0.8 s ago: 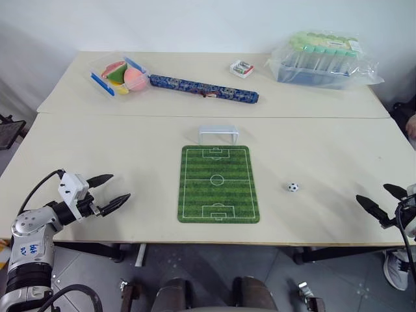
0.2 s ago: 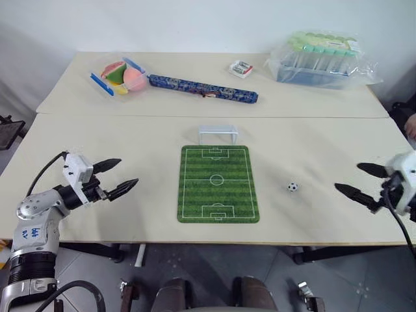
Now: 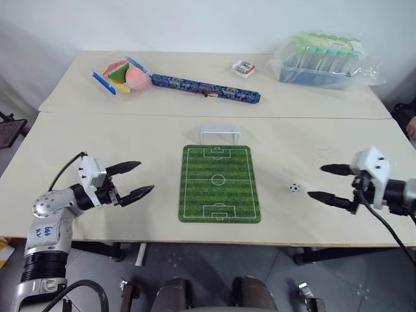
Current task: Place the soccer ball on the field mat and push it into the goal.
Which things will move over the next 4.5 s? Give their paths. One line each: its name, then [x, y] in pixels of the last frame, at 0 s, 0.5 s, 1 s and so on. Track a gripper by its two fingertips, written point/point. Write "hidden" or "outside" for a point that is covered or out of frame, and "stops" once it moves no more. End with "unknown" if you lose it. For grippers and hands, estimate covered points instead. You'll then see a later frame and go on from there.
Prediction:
small black and white soccer ball: [295, 188] [292, 187] [261, 193] [231, 200] [216, 205] [214, 209] [215, 206] [211, 175] [207, 144] [207, 132]
left gripper: [142, 162]/[154, 186] [152, 179]/[158, 209] [148, 182]/[154, 212] [144, 185]/[150, 215] [142, 190]/[148, 221] [141, 188]/[150, 219] [141, 184]/[149, 215] [139, 179]/[148, 209] [138, 174]/[147, 203] [133, 163]/[146, 189]
right gripper: [320, 168]/[307, 193] [291, 175]/[286, 199] [259, 185]/[256, 203] [226, 194]/[226, 207] [210, 200]/[213, 211] [208, 202]/[211, 216] [207, 197]/[210, 213] [217, 170]/[219, 180] [227, 143]/[228, 148] [240, 138]/[239, 144]

